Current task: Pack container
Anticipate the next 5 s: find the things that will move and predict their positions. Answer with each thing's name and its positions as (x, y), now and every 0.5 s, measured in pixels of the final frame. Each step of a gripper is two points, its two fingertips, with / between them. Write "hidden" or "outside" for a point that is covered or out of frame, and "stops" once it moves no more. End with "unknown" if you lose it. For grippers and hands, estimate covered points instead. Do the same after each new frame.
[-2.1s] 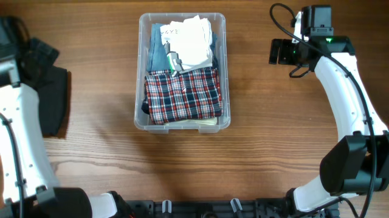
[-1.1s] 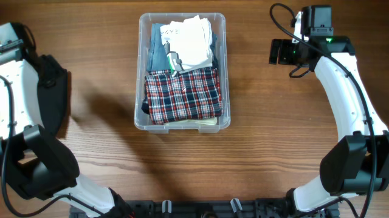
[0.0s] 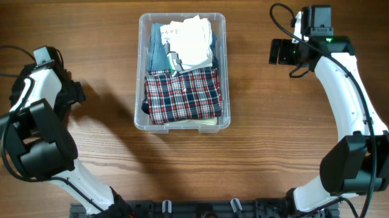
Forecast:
folded black garment: (40, 99) (40, 99) (40, 99) (40, 99) (41, 94) (52, 74) (86, 56) (126, 54) (164, 59) (172, 71) (178, 82)
robot's left gripper: (44, 105)/(75, 99) (44, 101)/(75, 98) (43, 102)/(64, 100) (52, 101)/(60, 100) (56, 99)/(57, 99) (54, 56)/(54, 56) (83, 28)/(83, 28) (155, 34)/(155, 35) (165, 64)/(165, 64) (174, 79)/(174, 79) (178, 95)/(178, 96)

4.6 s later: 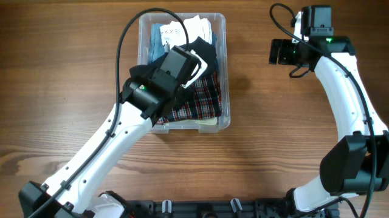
folded black garment: (173, 74) (179, 84) (183, 90) stops
robot's left gripper: (175, 82)/(175, 82) (179, 99)/(179, 99) (172, 96)/(194, 120) (196, 86)/(196, 86) (202, 86)/(202, 86) (200, 68)/(201, 69) (169, 73)/(171, 73) (168, 81)/(168, 81) (171, 58)/(171, 58) (198, 65)/(198, 65) (185, 50)/(193, 50)

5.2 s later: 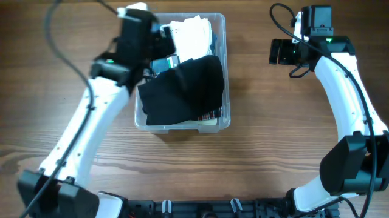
robot's left gripper: (137, 43)/(169, 35) (82, 50)/(112, 34) stops
robot's right gripper: (272, 54)/(302, 56) (272, 54)/(302, 56) (272, 54)/(302, 56) (267, 55)/(298, 56) (250, 53)/(287, 45) (283, 105)/(326, 93) (277, 107)/(315, 98) (278, 107)/(312, 103) (279, 108)/(312, 106) (270, 114)/(303, 109) (268, 115)/(301, 109)

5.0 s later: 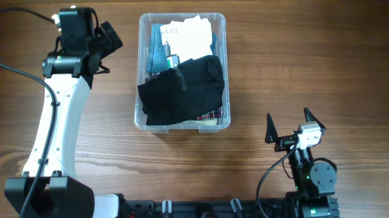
robot's left gripper: (80, 51)/(110, 34) (80, 51)/(110, 34) (75, 49)/(106, 31) (79, 113)/(109, 96) (87, 125)/(114, 113) (92, 117)/(121, 110) (98, 118)/(128, 114) (99, 115)/(132, 115) stops

